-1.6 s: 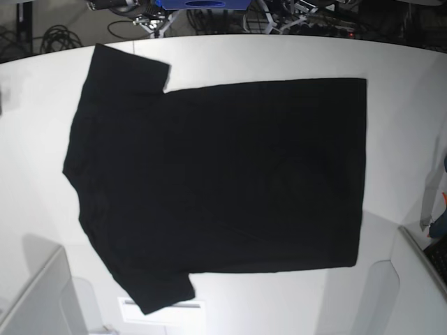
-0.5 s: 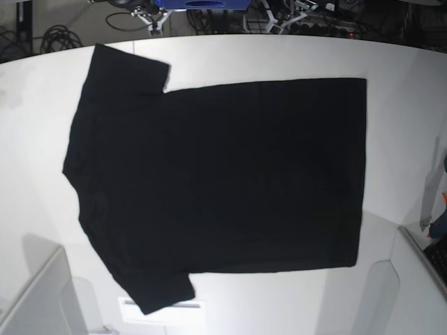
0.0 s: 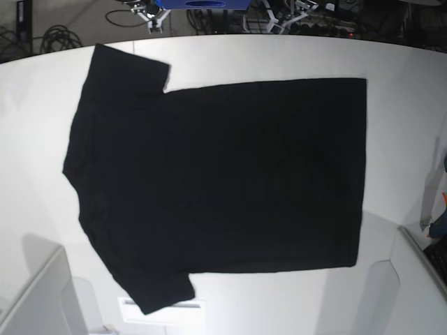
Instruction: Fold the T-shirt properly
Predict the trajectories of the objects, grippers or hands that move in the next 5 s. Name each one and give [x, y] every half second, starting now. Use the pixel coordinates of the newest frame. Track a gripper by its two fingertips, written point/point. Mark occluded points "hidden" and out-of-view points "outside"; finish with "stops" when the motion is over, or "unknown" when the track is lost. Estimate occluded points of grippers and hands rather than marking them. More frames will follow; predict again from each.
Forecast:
robot's left gripper: [270, 13]/[261, 9] [272, 14]/[272, 14] [272, 14]/[270, 13] outside outside [365, 28]/[365, 28] [408, 62]/[389, 61] [392, 74]/[374, 74] [383, 78]/[366, 80] [373, 84]/[358, 88] [355, 92]/[349, 94]
robot's right gripper: [160, 6]/[160, 6] [160, 6]/[160, 6] [160, 6]/[160, 6] outside outside [59, 70]/[59, 70] [72, 115]/[61, 98] [90, 105]/[79, 90] [96, 91]/[96, 90] stops

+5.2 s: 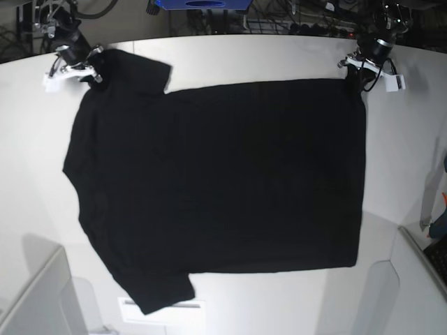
black T-shirt: [212, 178] [217, 178] [223, 178] [228, 180] [228, 185] [228, 191] [228, 195] [228, 195] [228, 195] [228, 195] [228, 187]
robot's left gripper: [350, 93]/[349, 93] [374, 72]/[373, 72] [374, 79]/[374, 78] [390, 116]/[389, 116] [384, 149]/[384, 149] [385, 161]/[384, 161] [382, 160]/[381, 160] [413, 136]/[394, 145] [396, 120]/[381, 128] [384, 135]/[368, 142] [374, 140]/[373, 141]
robot's right gripper: [98, 90]/[97, 90] [103, 73]/[103, 73] [111, 94]/[111, 94] [102, 151]/[102, 151] [106, 184]/[106, 183] [101, 196]/[101, 196] [105, 199]/[102, 188] [81, 167]/[75, 153] [101, 129]/[97, 113] [94, 145]/[93, 130] [92, 137]/[92, 136]

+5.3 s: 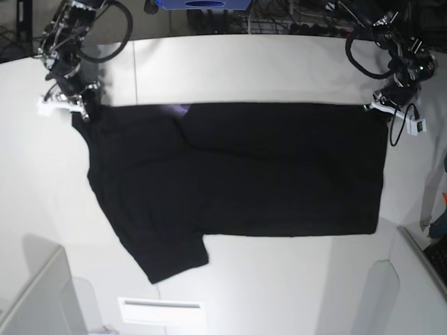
black T-shirt: [229, 176] [230, 157] [231, 137] [233, 118] stops
robot's left gripper: [379, 121]/[378, 121] [381, 87]/[379, 87] [382, 70]/[380, 70] [388, 64]/[383, 65] outside/[428, 91] [428, 111]/[428, 111] [437, 111]/[428, 113] [436, 119]/[428, 122] [430, 165]/[410, 170] [402, 174]/[382, 177] [388, 178]/[376, 181]
robot's right gripper: [87, 119]/[86, 119] [85, 75]/[84, 74] [85, 69]/[85, 68] [87, 73]/[83, 66] [66, 123]/[57, 110] [109, 218]/[94, 207] [132, 219]/[115, 211] [141, 217]/[129, 212] [136, 212]/[136, 212] stops

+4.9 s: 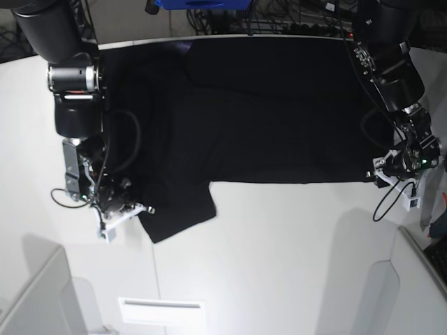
black T-shirt: [233, 118] [233, 112] [234, 106] [234, 96] [238, 90] [242, 85] [244, 83] [247, 81] [248, 81] [250, 84] [248, 106]
robot's left gripper: [393, 178]/[374, 181] [383, 181]/[382, 181] [386, 170]/[385, 170] [401, 138]/[400, 138] [402, 116]/[401, 116] [406, 112]/[405, 112] [404, 100]/[403, 100] [414, 87]/[407, 85] [398, 97]/[398, 97] [375, 76]/[375, 76] [355, 133]/[354, 133]
robot's right gripper: [136, 212]/[135, 212] [134, 218]/[134, 218] [110, 211]/[110, 211] [93, 168]/[93, 168] [89, 137]/[88, 137] [92, 106]/[92, 106] [96, 89]/[96, 89] [102, 89]/[93, 82] [126, 109]/[126, 109] [133, 108]/[133, 108] [107, 137]/[107, 137]

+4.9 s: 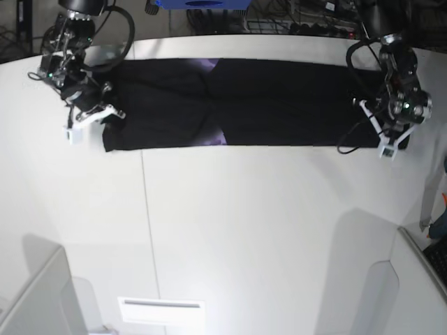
black T-shirt: [251, 104] [235, 113] [235, 115] [235, 115] [235, 115] [235, 115] [247, 112] [231, 112] [218, 112] [212, 112] [210, 112]
crumpled grey garment: hidden hidden hidden hidden hidden hidden [2, 172] [15, 164] [25, 158] stops
robot's left gripper: [367, 121]/[367, 121] [351, 136]/[350, 136] [389, 143]/[388, 143] [421, 130]/[399, 132] [388, 127]/[364, 131] [377, 128]/[376, 128] [394, 115]/[393, 115] [359, 129]/[356, 129] [277, 125]/[275, 125] [256, 115]/[254, 114] [256, 118]/[253, 118]
robot's right gripper: [112, 130]/[112, 130] [105, 140]/[105, 140] [96, 146]/[96, 146] [118, 156]/[118, 156] [157, 144]/[156, 144] [155, 143]/[155, 143] [156, 140]/[156, 140] stops

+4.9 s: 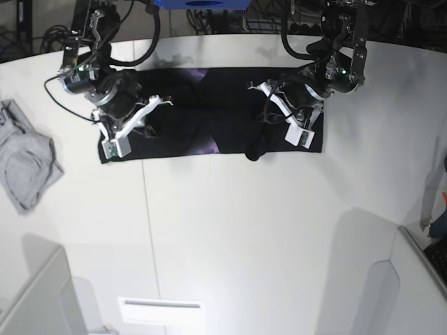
black T-shirt: [210, 112] [208, 112] [208, 112] [208, 112] [208, 112] [208, 112] [208, 112] [208, 112] [198, 115] [222, 115] [234, 113]
robot's left gripper: [256, 119]/[253, 118] [248, 114]/[246, 113] [249, 115]/[246, 114] [250, 115]/[243, 113] [256, 124]/[255, 124] [354, 107]/[354, 107] [342, 111]/[342, 111] [315, 116]/[315, 116] [286, 119]/[286, 119] [286, 112]/[286, 112] [287, 106]/[287, 106]
robot's right gripper: [155, 140]/[154, 140] [155, 140]/[154, 140] [155, 140]/[154, 140] [155, 140]/[155, 140] [121, 146]/[110, 144] [95, 149]/[78, 139] [126, 132]/[106, 124] [128, 128]/[123, 126] [116, 138]/[113, 137] [187, 133]/[184, 133] [241, 132]/[237, 132]

